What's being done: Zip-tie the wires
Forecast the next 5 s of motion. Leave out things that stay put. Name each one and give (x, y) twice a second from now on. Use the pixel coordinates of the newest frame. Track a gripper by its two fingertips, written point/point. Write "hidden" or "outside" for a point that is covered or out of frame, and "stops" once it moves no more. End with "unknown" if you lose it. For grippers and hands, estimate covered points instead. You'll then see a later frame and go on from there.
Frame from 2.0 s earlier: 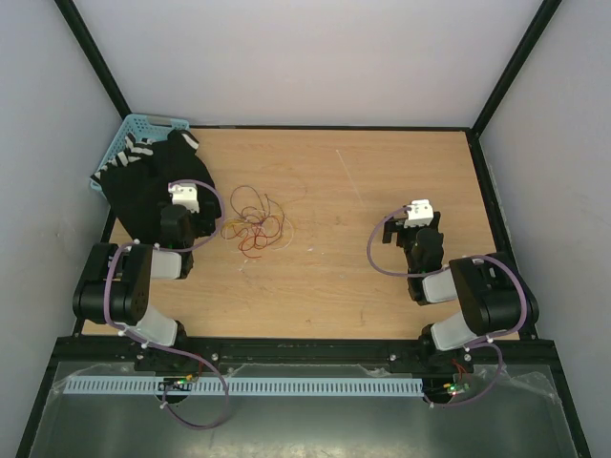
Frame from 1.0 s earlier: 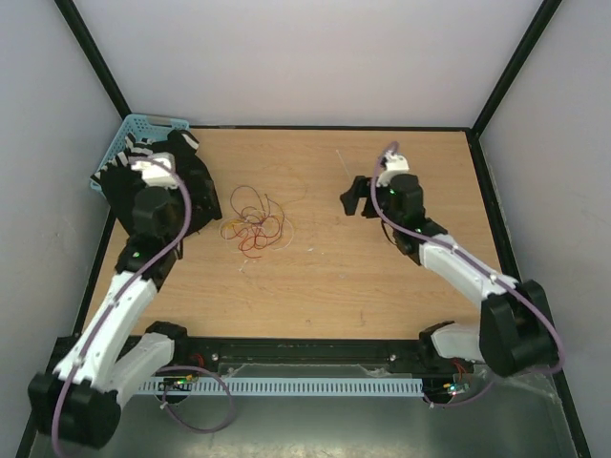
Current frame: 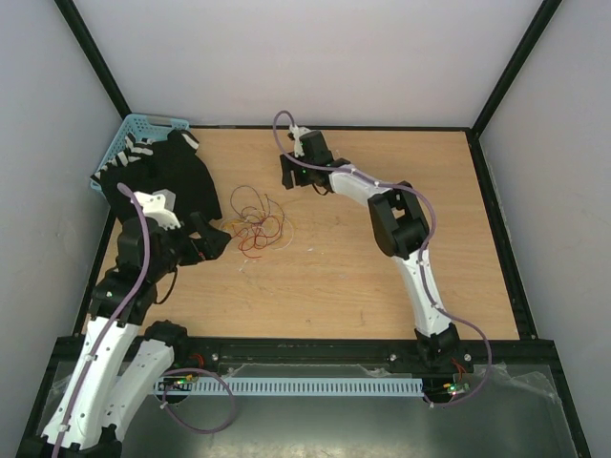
long yellow wire: (264, 208) (264, 208) (272, 189) (282, 185) (283, 191) (281, 199) (281, 201) (281, 202) stops
robot's left gripper: (199, 240)/(229, 235) (198, 234)/(229, 229) (204, 175)/(233, 171) (253, 161)/(270, 151) (302, 181)/(321, 172) (310, 174)/(328, 166) (317, 175)/(327, 171) (310, 185)/(323, 182) (310, 183)/(323, 179) (314, 182)/(320, 181) (315, 180)/(315, 180)
robot's right gripper: (286, 181)/(305, 175) (295, 177)/(295, 177) (314, 94)/(314, 94) (330, 164)/(330, 164) (333, 178)/(333, 178) (315, 201)/(315, 201) (318, 201)/(318, 201) (323, 196)/(323, 196) (317, 202)/(317, 202) (311, 207)/(311, 207) (310, 208)/(317, 202)

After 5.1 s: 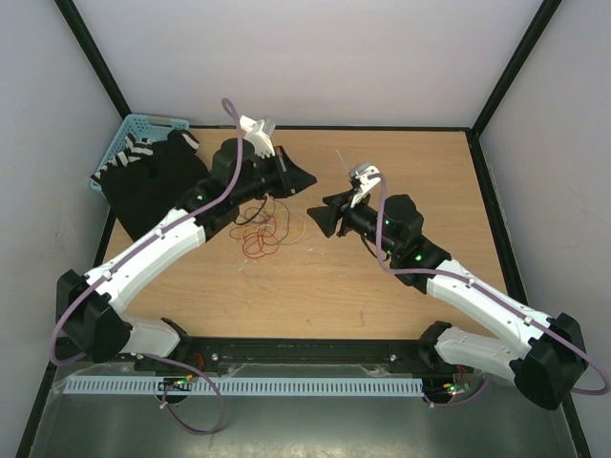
long yellow wire: (277, 205) (263, 198) (261, 198) (246, 193) (265, 115) (263, 159) (258, 186) (260, 196) (262, 202) (262, 194) (263, 172)
dark purple wire: (258, 210) (258, 210) (258, 208) (259, 210) (312, 172) (322, 182) (324, 186) stops
red wire: (258, 238) (257, 238) (254, 238) (256, 238) (308, 156) (302, 185) (290, 202) (289, 200) (289, 200) (289, 195) (287, 181)
white wire: (273, 225) (272, 225) (270, 225) (270, 225) (310, 153) (312, 182) (306, 200) (305, 198) (305, 198) (307, 196) (311, 191)
robot's left gripper: (313, 177)/(313, 177) (270, 108)/(271, 108) (263, 111)/(264, 111) (214, 109)/(215, 109) (195, 131)/(196, 131) (197, 151)/(197, 151) (191, 174)/(192, 174) (190, 195)/(190, 194) (192, 199)/(193, 199) (192, 199)/(193, 199) (195, 207)/(195, 207)
robot's right gripper: (307, 210)/(322, 199) (300, 223)/(324, 205) (260, 231)/(281, 214) (267, 192)/(267, 192) (295, 54)/(295, 54) (307, 133)/(307, 133) (304, 179)/(323, 162) (294, 206)/(311, 196) (290, 220)/(301, 215) (299, 221)/(299, 221) (327, 98)/(327, 98)

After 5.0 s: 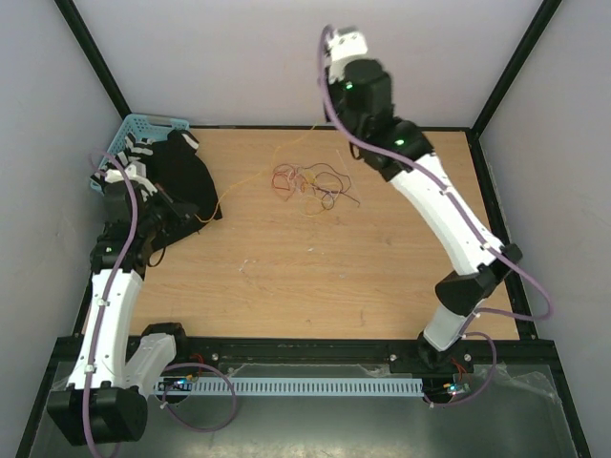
long yellow wire: (263, 171) (276, 193) (290, 219) (304, 247) (315, 270) (312, 272) (313, 271) (318, 258) (330, 256) (330, 253) (325, 249)
robot's left gripper: (195, 207)/(195, 207) (200, 214)/(201, 213) (236, 228)/(237, 228) (247, 247)/(248, 247) (237, 256)/(237, 256) (230, 258)/(230, 257) (229, 257)/(230, 257) (212, 260)/(212, 260) (214, 267)/(214, 267) (216, 269)/(216, 268) (220, 266)/(220, 266)
robot's right gripper: (331, 90)/(331, 90) (355, 113)/(355, 113) (426, 184)/(426, 184) (398, 233)/(413, 233) (392, 230)/(415, 229) (395, 260)/(413, 260) (394, 265)/(398, 265) (430, 242)/(430, 242) (450, 246)/(450, 246) (446, 242)/(446, 242) (433, 239)/(438, 241)

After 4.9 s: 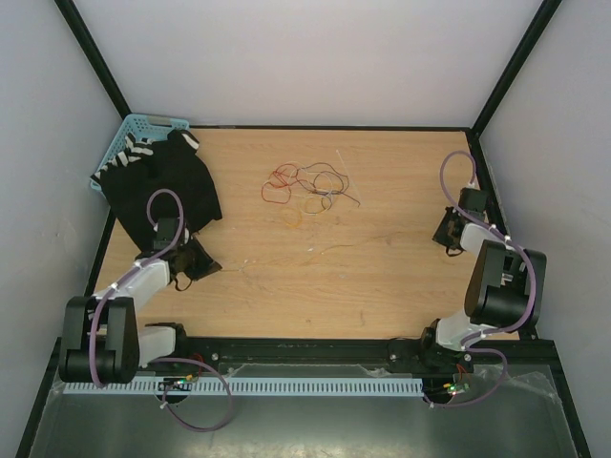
long yellow wire: (327, 250) (320, 245) (314, 243) (307, 249) stops
dark purple wire: (327, 185) (327, 185) (327, 185) (327, 185) (327, 185) (327, 185) (327, 183) (329, 165) (326, 152) (325, 163) (323, 170)
white wire: (312, 193) (312, 193) (312, 193) (312, 193) (312, 193) (312, 193) (312, 193) (316, 187) (322, 176) (320, 184) (313, 191)
robot's left gripper: (218, 268)/(219, 267) (219, 262)/(222, 260) (208, 259)/(226, 247) (192, 243)/(220, 227) (202, 225)/(229, 215) (208, 229)/(233, 221) (209, 228)/(229, 222) (213, 182)/(238, 176) (268, 126)/(291, 140) (321, 121)/(340, 147) (339, 115)/(341, 119)
robot's right gripper: (435, 239)/(440, 241) (420, 235)/(435, 242) (411, 228)/(433, 237) (385, 214)/(407, 220) (361, 192)/(380, 196) (353, 205)/(366, 207) (360, 197)/(360, 197) (362, 92)/(362, 92) (348, 90)/(348, 90) (345, 105)/(345, 105) (343, 114)/(343, 114)

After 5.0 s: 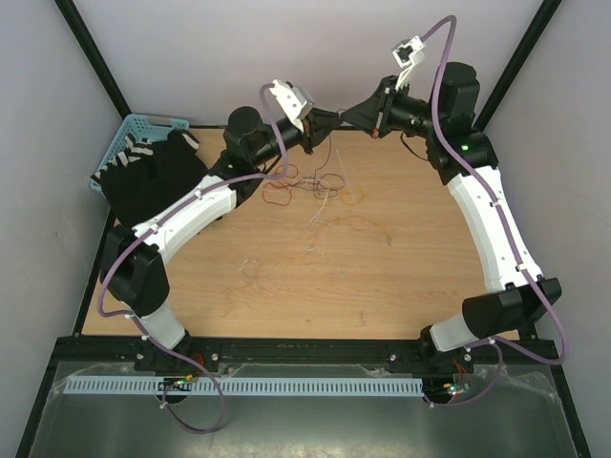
dark purple wire: (323, 171) (314, 159) (308, 158) (298, 153) (243, 124) (226, 111) (219, 157) (216, 167) (212, 176) (215, 155) (233, 145)
robot's left gripper: (339, 115)/(341, 118) (314, 87)/(315, 87) (296, 78)/(296, 79) (276, 71)/(277, 71) (170, 38)/(171, 39) (126, 52)/(127, 52) (132, 78)/(133, 78) (130, 78)/(131, 78) (131, 80)/(132, 80) (111, 73)/(112, 73) (121, 100)/(121, 100)
robot's right gripper: (343, 114)/(343, 114) (336, 125)/(356, 117) (296, 176)/(314, 168) (275, 178)/(292, 168) (288, 173)/(295, 172) (313, 106)/(317, 106) (330, 91)/(340, 89) (280, 192)/(300, 179) (276, 210)/(293, 195) (284, 187)/(284, 187) (304, 81)/(304, 81)

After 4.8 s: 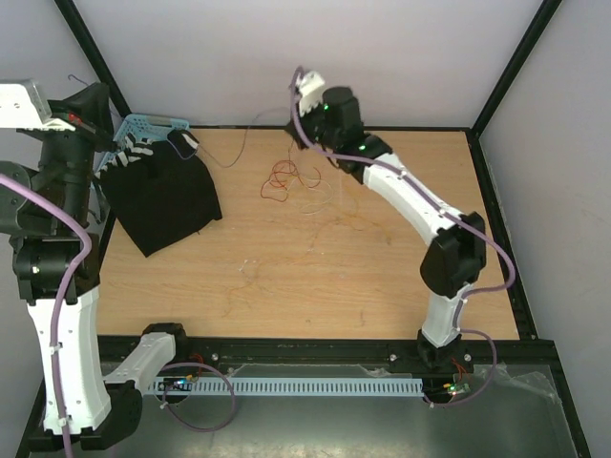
dark purple wire: (211, 143) (256, 147) (296, 184) (320, 246) (319, 264) (322, 267) (329, 263) stops
robot's left gripper: (101, 82)/(102, 82) (144, 127)/(144, 127) (197, 192)/(197, 192) (219, 246)/(219, 245) (225, 279)/(225, 278) (217, 279)/(220, 277) (199, 272)/(224, 260) (192, 221)/(223, 216) (198, 220)/(228, 217) stops
robot's right gripper: (288, 128)/(288, 128) (336, 86)/(336, 86) (425, 140)/(425, 140) (401, 223)/(401, 223) (397, 238)/(397, 238) (384, 240)/(398, 236) (357, 197)/(388, 188) (311, 176)/(334, 166) (301, 174)/(315, 166) (301, 177)/(309, 172) (304, 174)/(304, 174)

